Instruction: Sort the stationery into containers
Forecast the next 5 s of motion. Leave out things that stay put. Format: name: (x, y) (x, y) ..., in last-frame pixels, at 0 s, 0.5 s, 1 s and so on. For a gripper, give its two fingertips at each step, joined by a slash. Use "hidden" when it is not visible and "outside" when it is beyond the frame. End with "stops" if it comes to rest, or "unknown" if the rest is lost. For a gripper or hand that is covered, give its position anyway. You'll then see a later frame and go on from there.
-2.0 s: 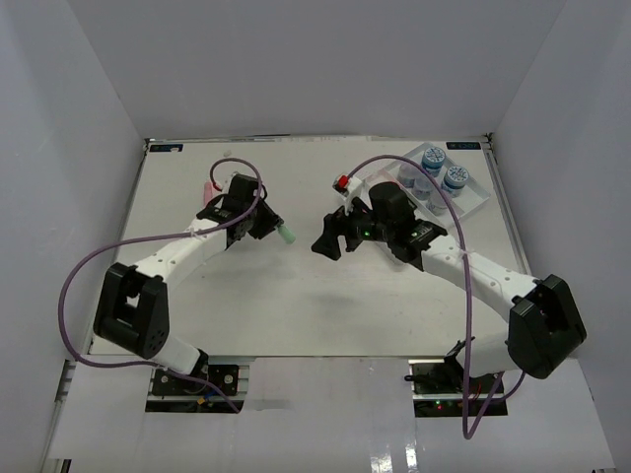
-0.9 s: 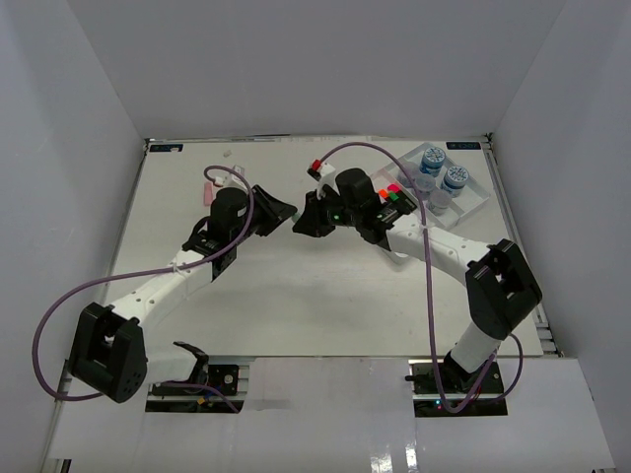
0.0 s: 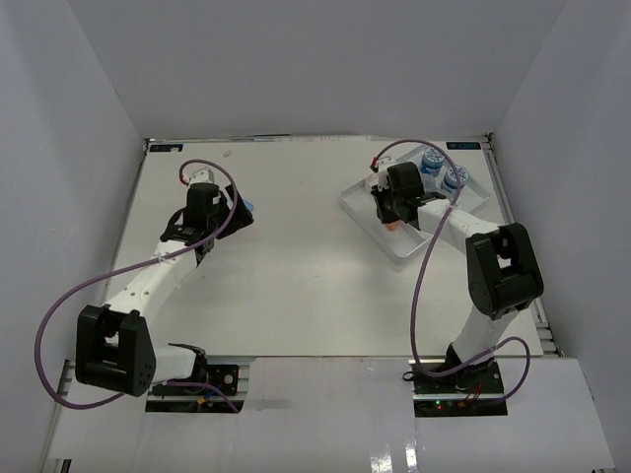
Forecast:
pink capsule-shaped stationery piece: hidden hidden (208, 194) (208, 194) (207, 195) (216, 210) (247, 224) (285, 218) hidden (294, 212) hidden
robot's left gripper: (223, 227)/(251, 214) (208, 234)/(235, 222) (191, 201)/(217, 190) (189, 193)/(214, 187) (200, 193)/(214, 189) (211, 204)/(218, 201) (253, 218)/(259, 214) (282, 216)/(288, 211) (291, 214)/(297, 209) (286, 215)/(301, 205) (257, 220)/(282, 203)
robot's right gripper: (379, 214)/(383, 213) (368, 215)/(385, 207) (379, 186)/(410, 173) (371, 208)/(398, 194) (368, 211)/(393, 197) (353, 224)/(375, 209) (307, 239)/(327, 223) (285, 231)/(309, 218) (288, 225)/(302, 218) (296, 221)/(300, 219) (361, 222)/(365, 221)

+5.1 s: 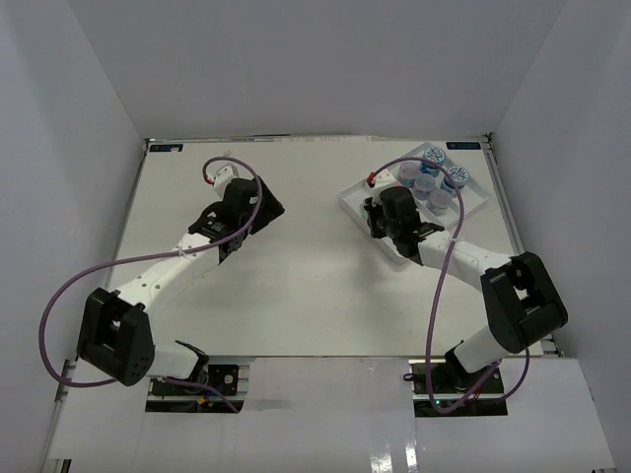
blue capsule-shaped stationery piece: hidden hidden hidden (242, 203) (239, 210) (252, 225) (282, 223) (288, 218) (296, 221) (350, 211) hidden
robot's left gripper: (253, 222)/(279, 205) (239, 235)/(263, 217) (231, 219)/(251, 199) (229, 210)/(245, 192) (231, 211)/(237, 205) (244, 224)/(251, 217) (278, 219)/(285, 214) (285, 215)/(290, 210) (277, 223)/(294, 210) (247, 227)/(274, 216) (223, 251)/(254, 246)
robot's right gripper: (368, 221)/(373, 220) (379, 231)/(396, 224) (375, 211)/(405, 200) (370, 219)/(400, 208) (367, 220)/(397, 208) (333, 241)/(356, 224) (293, 240)/(314, 223) (281, 235)/(295, 225) (290, 229)/(293, 227) (363, 222)/(367, 221) (375, 226)/(396, 216)

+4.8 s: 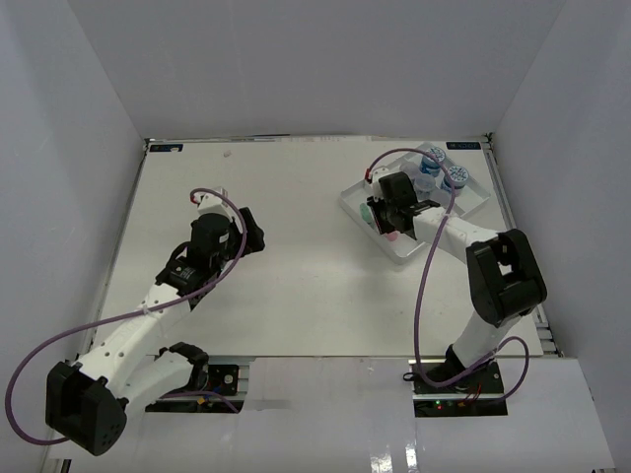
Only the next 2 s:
robot's left gripper: (231, 238)/(261, 231) (223, 247)/(255, 243) (185, 205)/(222, 199) (144, 238)/(182, 231) (155, 248)/(191, 240)
robot's right gripper: (380, 224)/(386, 221) (382, 200)/(413, 188) (465, 189)/(511, 189) (487, 231)/(532, 235) (479, 236)/(523, 238)

